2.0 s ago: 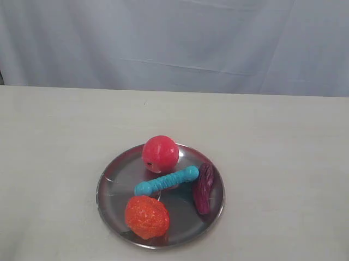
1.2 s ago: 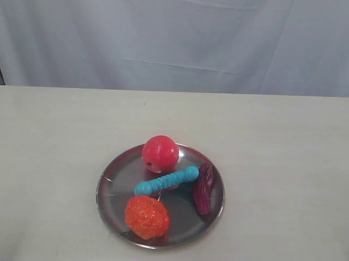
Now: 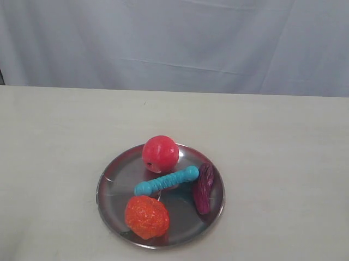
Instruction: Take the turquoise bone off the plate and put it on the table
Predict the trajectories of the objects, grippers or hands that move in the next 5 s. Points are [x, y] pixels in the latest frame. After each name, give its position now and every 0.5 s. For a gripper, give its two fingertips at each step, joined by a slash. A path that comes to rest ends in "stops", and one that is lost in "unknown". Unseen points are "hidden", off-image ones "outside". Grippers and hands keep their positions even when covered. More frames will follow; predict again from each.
robot's right gripper: outside outside outside [271, 95]/[271, 95] [209, 118]/[209, 118] [171, 162]/[171, 162] [161, 169]/[161, 169] [164, 186]/[166, 162] [169, 191]/[170, 168] [167, 195]/[166, 172] [165, 197]/[165, 175]

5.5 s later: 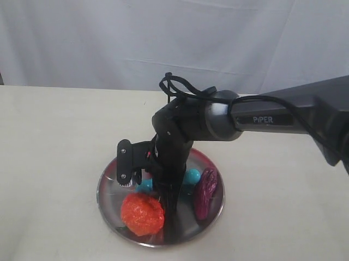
turquoise toy bone: [168, 182] [171, 172] [181, 127] [254, 115] [266, 140] [262, 168] [258, 183] [258, 184] [258, 186] [255, 186] [248, 189]
robot's right gripper: [164, 194]/[164, 178] [168, 183]/[167, 167] [174, 140]/[177, 122] [239, 118]/[257, 111] [254, 141]/[272, 138] [247, 165]/[265, 164] [248, 177]/[265, 175] [248, 182]/[265, 181] [247, 181]/[264, 180] [245, 181]/[267, 180] [243, 181]/[267, 180]

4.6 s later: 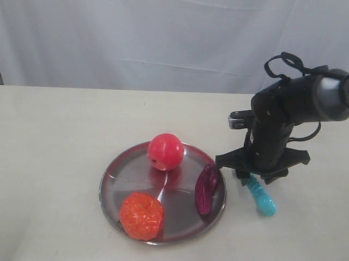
turquoise toy bone: [254, 186] [247, 190] stops
robot's right gripper: [244, 181]/[268, 180] [243, 180]/[267, 179] [242, 162]/[267, 161] [250, 149]/[276, 146] [315, 141]/outside outside outside outside outside outside outside

